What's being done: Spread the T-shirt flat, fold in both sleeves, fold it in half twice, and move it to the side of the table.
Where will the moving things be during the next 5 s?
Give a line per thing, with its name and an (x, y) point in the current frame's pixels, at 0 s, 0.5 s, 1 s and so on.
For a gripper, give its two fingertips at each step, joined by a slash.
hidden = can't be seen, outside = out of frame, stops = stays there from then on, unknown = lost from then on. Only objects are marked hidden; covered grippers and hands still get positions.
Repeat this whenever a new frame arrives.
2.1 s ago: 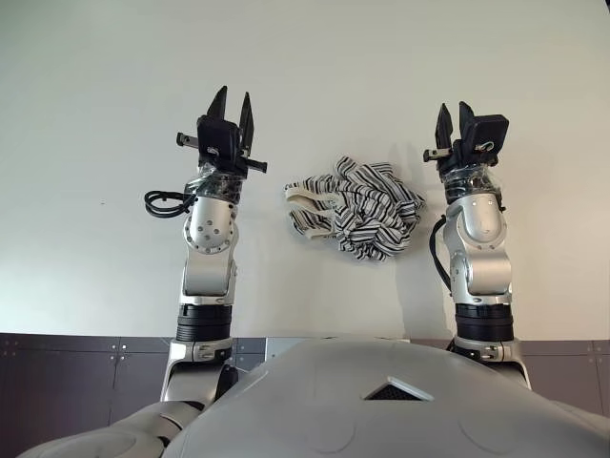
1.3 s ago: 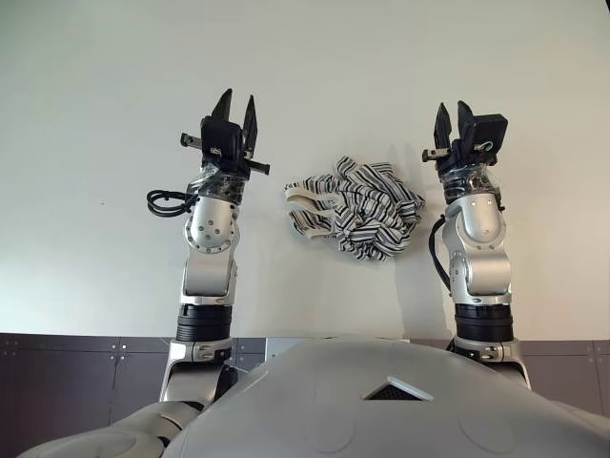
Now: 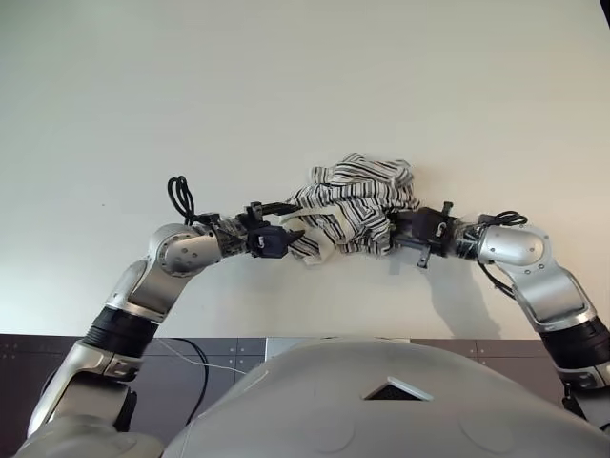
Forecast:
striped T-shirt: (355, 205) (335, 213) (335, 211) (333, 200) (327, 184) (324, 195) (321, 205) (319, 198) (325, 205) (328, 210) (327, 210)
left gripper: (302, 207)/(305, 232) (299, 233)/(302, 259) (296, 225)/(301, 251) (285, 207)/(291, 232) (271, 187)/(280, 211) (282, 209)/(291, 233) (293, 232)/(302, 256) (278, 218)/(287, 240) (295, 235)/(304, 256) (302, 236)/(310, 257) (293, 221)/(300, 243)
right gripper: (386, 239)/(386, 216) (371, 219)/(375, 200) (348, 245)/(349, 225) (352, 232)/(353, 213) (360, 215)/(360, 197) (366, 213)/(366, 195) (372, 211)/(372, 192) (439, 177)/(438, 163) (385, 227)/(386, 209) (368, 242)/(369, 223) (366, 231)/(367, 214)

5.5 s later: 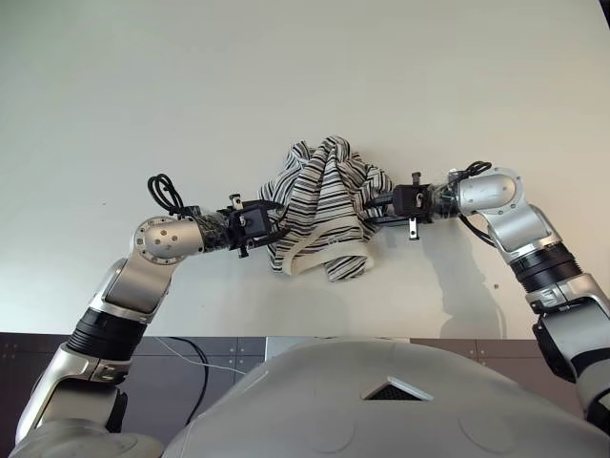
striped T-shirt: (326, 210) (330, 209) (335, 207) (335, 207) (335, 207) (335, 207) (335, 207) (335, 203) (341, 186) (348, 169) (350, 136)
left gripper: (284, 206)/(291, 229) (266, 209)/(273, 234) (249, 212)/(256, 239) (244, 219)/(248, 244) (245, 227)/(245, 248) (254, 232)/(253, 245) (258, 235)/(255, 243) (252, 226)/(249, 234) (245, 184)/(243, 192) (237, 142)/(236, 151) (232, 108)/(231, 117)
right gripper: (363, 220)/(364, 204) (389, 231)/(391, 214) (415, 242)/(419, 224) (409, 250)/(411, 232) (399, 254)/(399, 237) (399, 252)/(400, 234) (396, 250)/(396, 236) (394, 241)/(391, 232) (417, 193)/(414, 182) (439, 145)/(436, 131) (457, 106)/(454, 91)

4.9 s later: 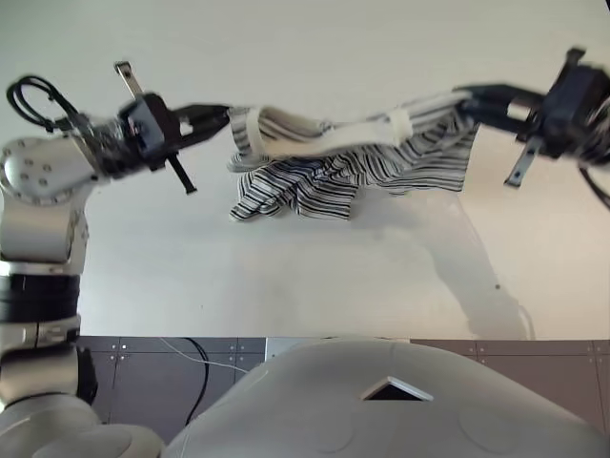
striped T-shirt: (353, 156) (338, 57) (339, 24) (378, 108) (353, 192) (355, 197) (355, 208) (355, 218) (356, 229) (364, 240) (362, 246)
left gripper: (232, 108)/(231, 117) outside outside (291, 103)/(289, 112) (280, 263)/(278, 272) (270, 216)/(269, 234) (279, 183)/(281, 200) (287, 150)/(293, 166) (301, 136)/(307, 150) (331, 199)/(330, 209) (337, 171)/(339, 185)
right gripper: (457, 106)/(454, 91) outside outside (493, 93)/(490, 82) (449, 267)/(446, 256) (459, 244)/(452, 228) (436, 195)/(432, 178) (414, 146)/(413, 129) (399, 113)/(401, 97) (417, 142)/(418, 131) (360, 142)/(359, 127)

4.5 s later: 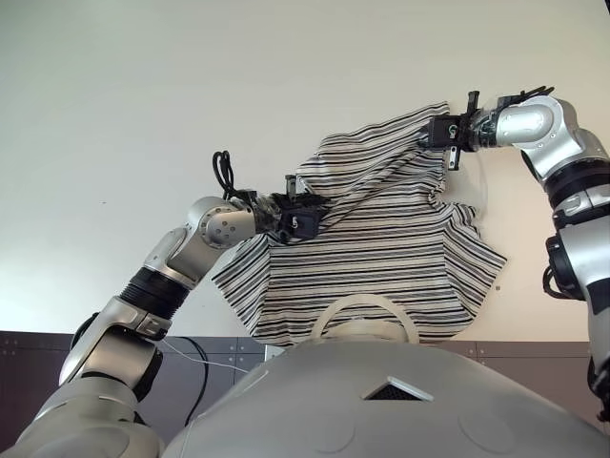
left gripper: (331, 199)/(330, 209) (337, 171)/(339, 185) (293, 160)/(294, 174) (320, 158)/(316, 179) (332, 160)/(333, 180) (339, 170)/(340, 189) (338, 180)/(339, 198) (335, 186)/(336, 203) (309, 132)/(314, 155) (325, 156)/(322, 188) (335, 123)/(336, 155)
right gripper: (417, 142)/(418, 131) (360, 142)/(359, 127) (357, 193)/(356, 181) (357, 195)/(355, 181) (356, 194)/(354, 181) (346, 152)/(345, 138) (350, 146)/(349, 133) (369, 180)/(366, 173) (372, 177)/(370, 164) (371, 176)/(369, 163) (364, 171)/(362, 161)

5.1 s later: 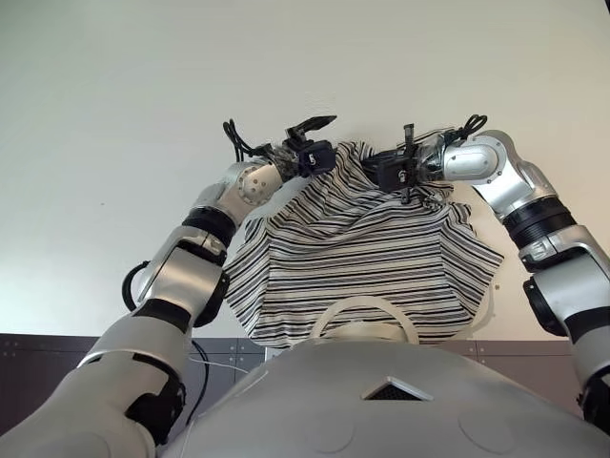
striped T-shirt: (360, 250) (361, 250) (361, 251) (361, 251) (361, 253) (358, 240) (354, 224) (347, 210) (346, 197) stops
left gripper: (336, 116)/(338, 149) (340, 142)/(341, 173) (343, 168)/(344, 197) (348, 179)/(348, 207) (350, 180)/(350, 208) (330, 146)/(335, 175) (307, 109)/(315, 138) (291, 79)/(302, 110) (255, 57)/(279, 89) (160, 196)/(189, 208) (192, 223)/(208, 230)
right gripper: (363, 170)/(360, 160) (369, 175)/(367, 163) (375, 180)/(373, 166) (365, 127)/(364, 108) (344, 164)/(336, 140) (367, 110)/(371, 77) (397, 65)/(411, 26) (407, 115)/(417, 85) (451, 72)/(468, 44) (588, 107)/(608, 100) (579, 109)/(608, 100)

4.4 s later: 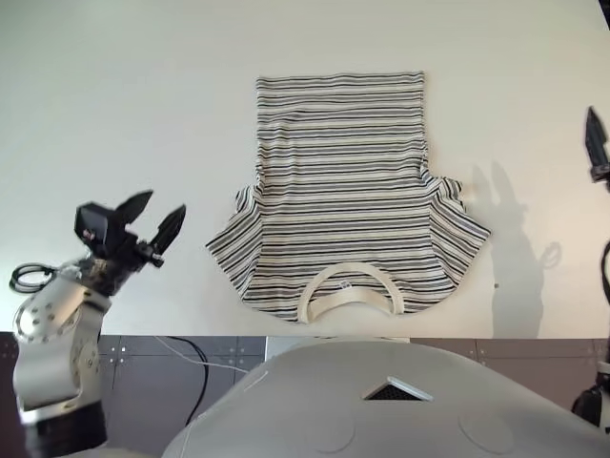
left gripper: (153, 191)/(185, 204) (185, 218)/(204, 226) (217, 245)/(223, 247) (248, 230)/(254, 234) (285, 219)/(291, 230) (290, 245)/(296, 258) (284, 265)/(289, 277) (276, 258)/(283, 270) (267, 265)/(273, 278) (261, 284)/(263, 300) (264, 293)/(264, 312)
right gripper: (590, 106)/(608, 100) (580, 109)/(608, 100) (571, 112)/(608, 100) (557, 120)/(596, 110) (539, 125)/(576, 114) (496, 194)/(513, 188) (473, 237)/(478, 234) (457, 227)/(462, 223) (452, 230)/(458, 225) (462, 247)/(468, 240) (465, 259)/(471, 250)

